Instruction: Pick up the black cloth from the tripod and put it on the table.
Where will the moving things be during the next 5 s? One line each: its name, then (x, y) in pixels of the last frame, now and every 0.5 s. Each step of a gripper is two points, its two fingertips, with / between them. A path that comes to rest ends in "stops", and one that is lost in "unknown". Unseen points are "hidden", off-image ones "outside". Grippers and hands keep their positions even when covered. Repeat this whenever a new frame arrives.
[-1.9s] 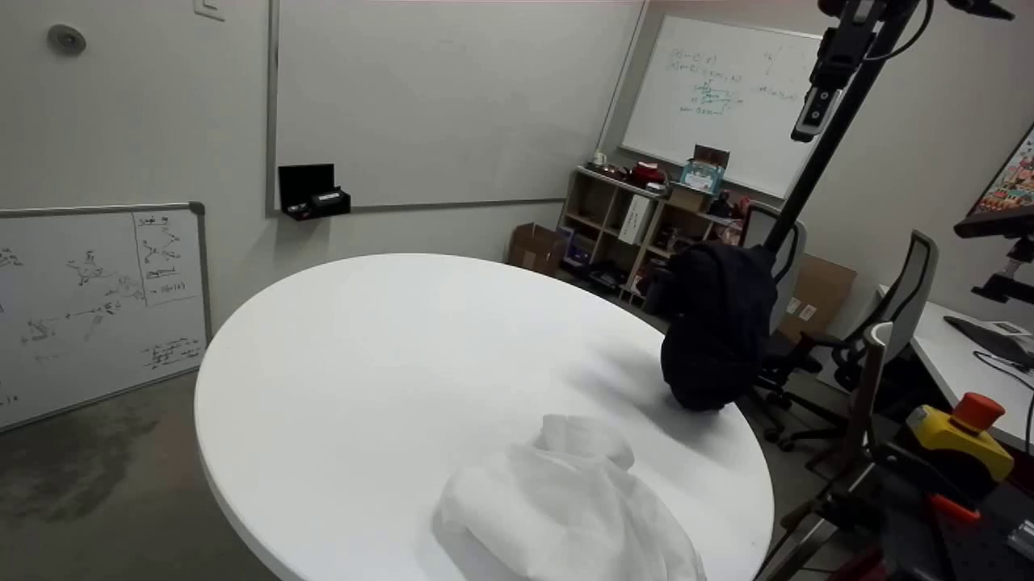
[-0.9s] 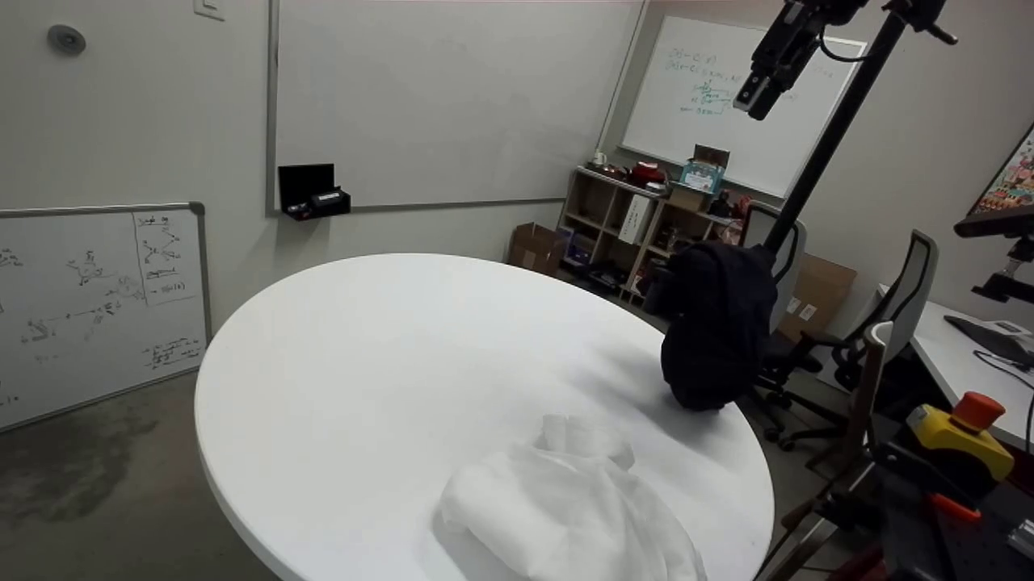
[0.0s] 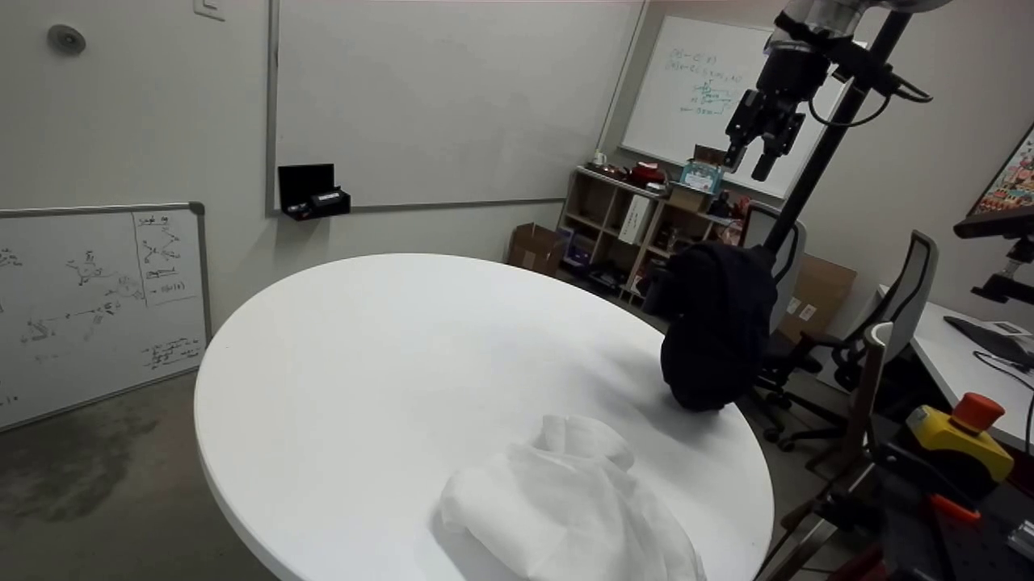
black cloth: (716, 323) (716, 323) (716, 323) (716, 323) (716, 323) (716, 323) (716, 323) (716, 323) (715, 323) (712, 323) (707, 300)
robot gripper: (729, 169)/(759, 179) (748, 212)/(755, 219) (744, 229)/(756, 238) (738, 244)/(757, 255) (732, 260)/(758, 273) (723, 267)/(720, 283) (715, 269)/(706, 284) (714, 266)/(704, 279) (708, 265)/(702, 272) (708, 260)/(704, 264) (730, 200)/(727, 204)

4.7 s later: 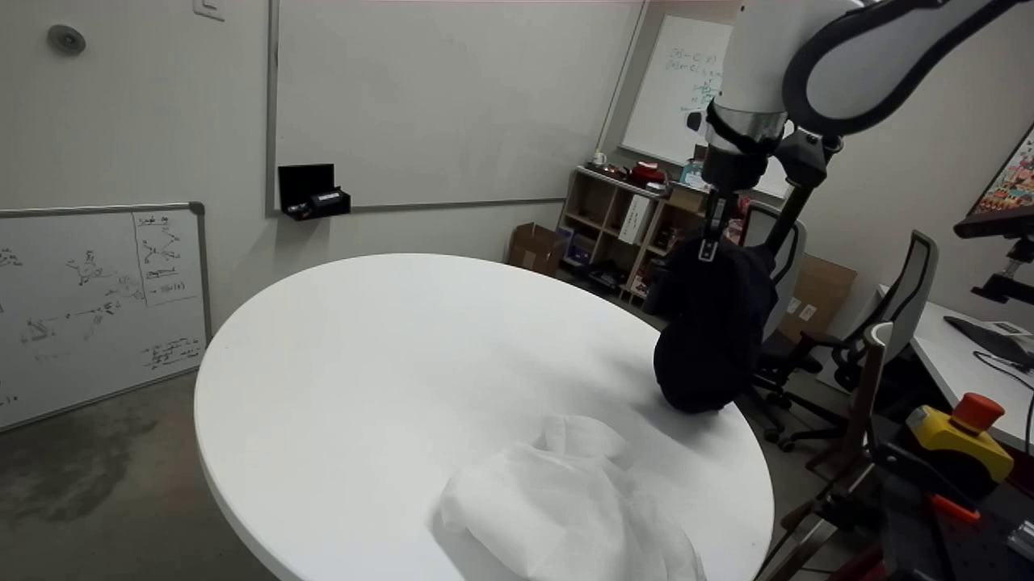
black cloth: (711, 323) (705, 288) (703, 242) (678, 200) (651, 173) (647, 150) (668, 124) (641, 77) (571, 79) (576, 117) (596, 187)
robot gripper: (709, 257)/(706, 261) (741, 172)/(738, 175) (769, 90)/(766, 95) outside outside outside outside outside outside outside outside

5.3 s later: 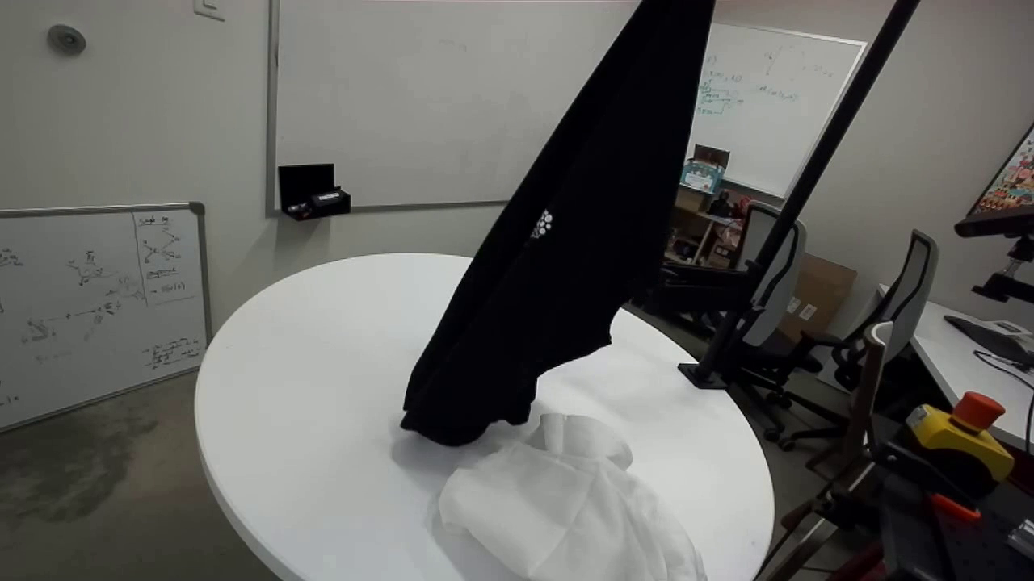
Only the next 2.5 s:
black cloth: (577, 237) (616, 287) (628, 327) (629, 355) (610, 371) (584, 399)
robot gripper: outside (731, 58)/(728, 62) (745, 141)/(742, 146) (735, 185)/(732, 190) (694, 197)/(691, 202) (662, 194)/(670, 201)

